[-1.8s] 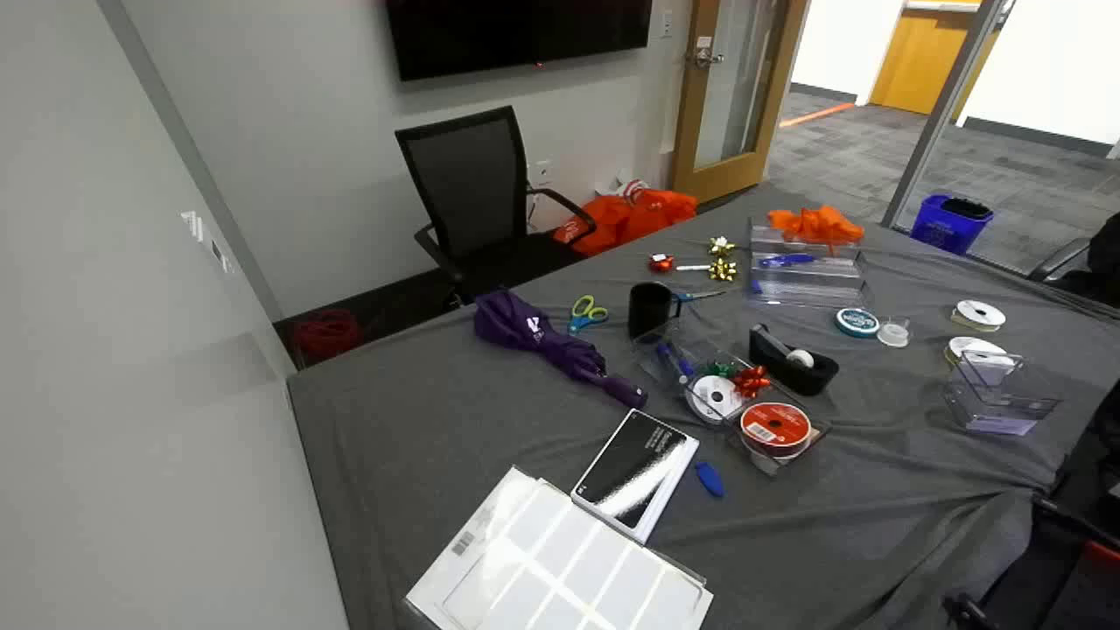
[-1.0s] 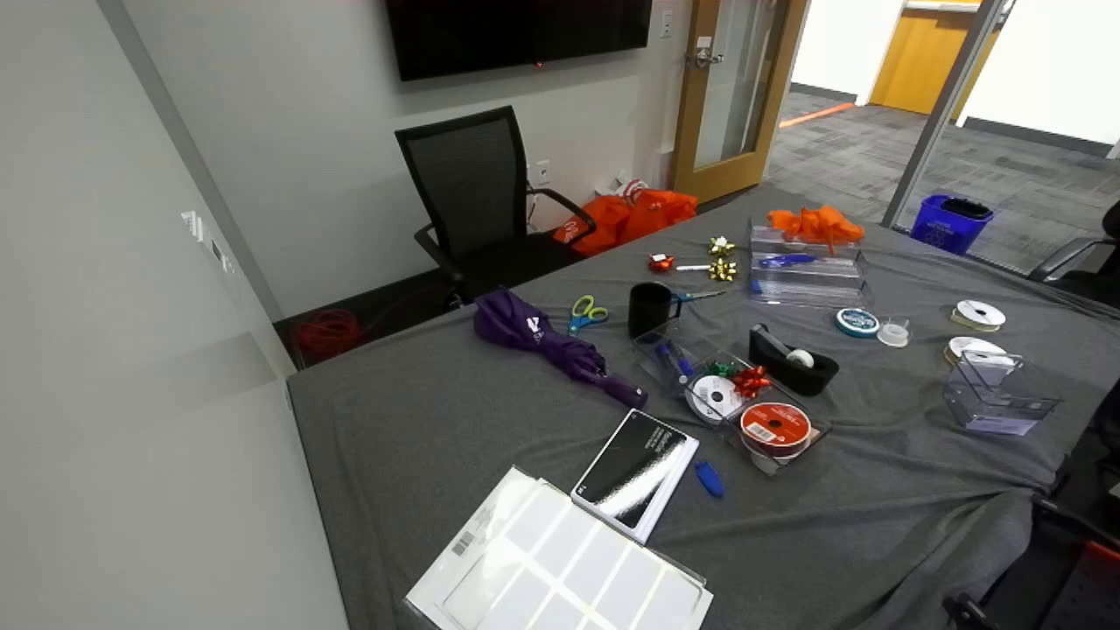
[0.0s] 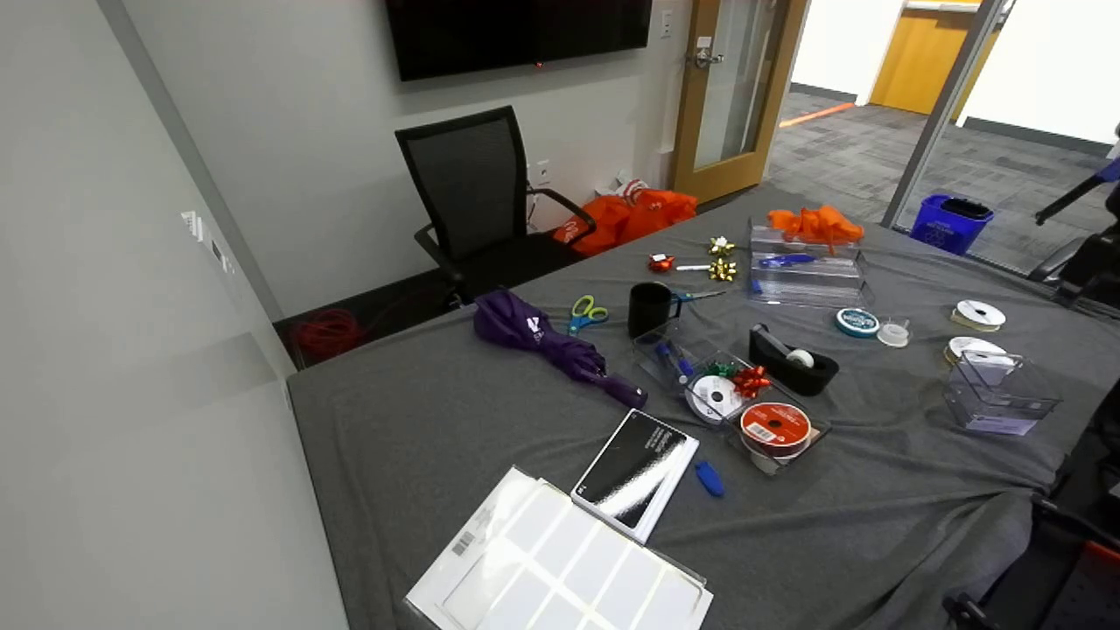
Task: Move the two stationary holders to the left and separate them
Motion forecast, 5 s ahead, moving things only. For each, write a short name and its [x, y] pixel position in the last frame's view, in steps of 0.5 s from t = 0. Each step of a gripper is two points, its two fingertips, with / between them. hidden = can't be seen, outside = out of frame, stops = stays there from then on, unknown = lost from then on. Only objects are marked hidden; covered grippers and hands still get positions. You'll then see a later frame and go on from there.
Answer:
clear acrylic stationery holder: [1003, 390] [1003, 390] [1003, 390] [1003, 390] [1003, 390] [1003, 390] [1001, 387] [997, 381] [993, 374] [975, 362] [954, 375]
clear acrylic stationery holder: [997, 399] [997, 399] [997, 399] [997, 399] [997, 399] [997, 399] [995, 396] [990, 390] [985, 385] [965, 374] [944, 387]
gripper: [1106, 273]/[1067, 298] [1096, 282]/[1056, 309] [1091, 309]/[1044, 321] [1101, 349]/[1045, 349] [1090, 378]/[1030, 374] [1060, 382]/[1000, 375] [1024, 390]/[985, 387] [999, 387]/[991, 386] [989, 375]/[986, 375] [955, 359]/[954, 359] [948, 359]/[946, 359]

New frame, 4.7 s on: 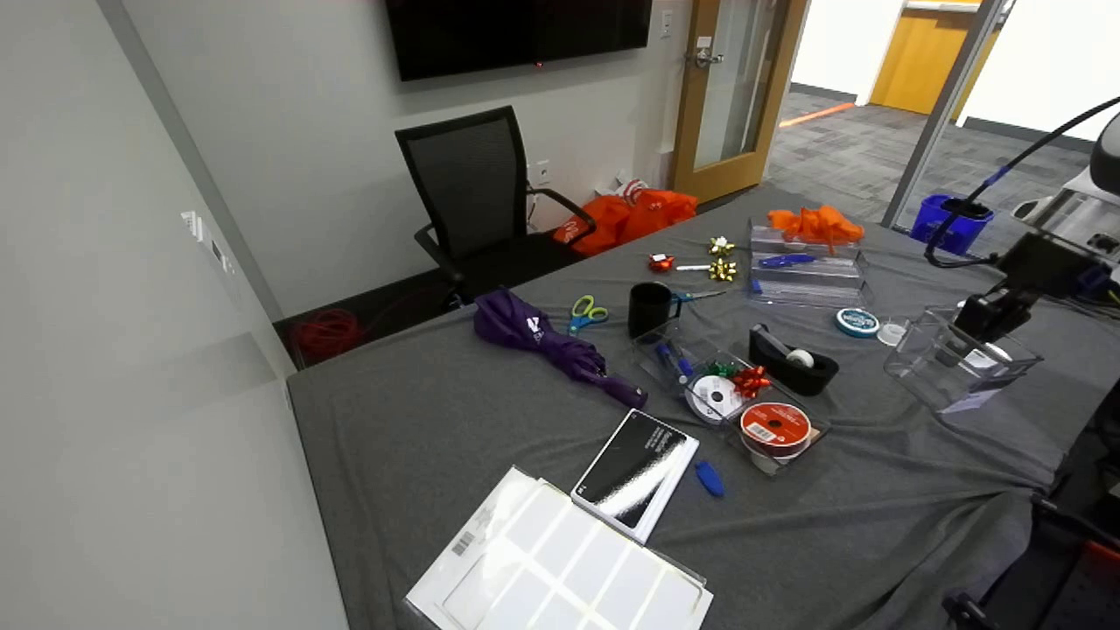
clear acrylic stationery holder: [964, 355] [944, 392] [924, 428] [902, 458] [870, 466] [870, 467] [870, 467] [870, 467] [870, 465] [870, 460] [882, 444]
clear acrylic stationery holder: [954, 367] [935, 404] [916, 441] [895, 472] [863, 476] stops
gripper: [948, 359]/[947, 359] [937, 359]/[935, 360] [912, 406]/[911, 407] [893, 449]/[891, 451] [859, 452]/[857, 454] [864, 447]/[847, 464] [869, 423]/[844, 452] [861, 419]/[843, 443] [858, 421]/[852, 430] [858, 420]/[857, 421] [870, 400]/[869, 401]

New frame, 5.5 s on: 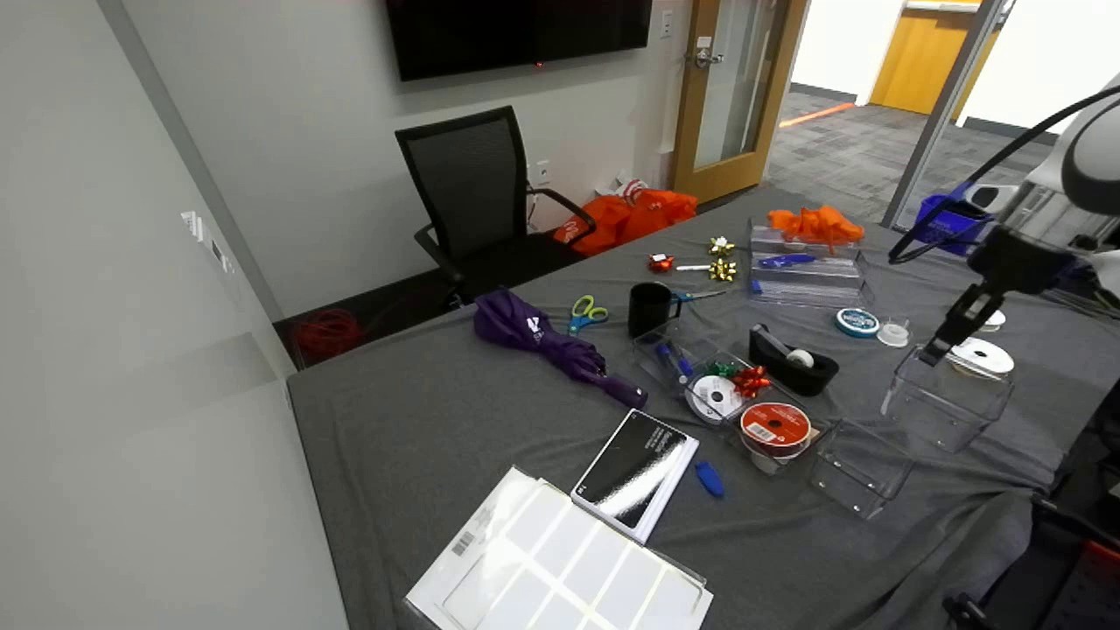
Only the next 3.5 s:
clear acrylic stationery holder: [947, 399] [990, 378] [980, 385] [970, 380] [953, 380] [940, 394] [924, 406] [921, 408]
gripper: [927, 358]/[926, 359] [981, 339]/[979, 340] [974, 349]/[973, 350] [970, 349]/[968, 350] [947, 345]/[946, 345] [938, 363]/[937, 363] [926, 371]/[923, 373] [935, 365]/[919, 377]

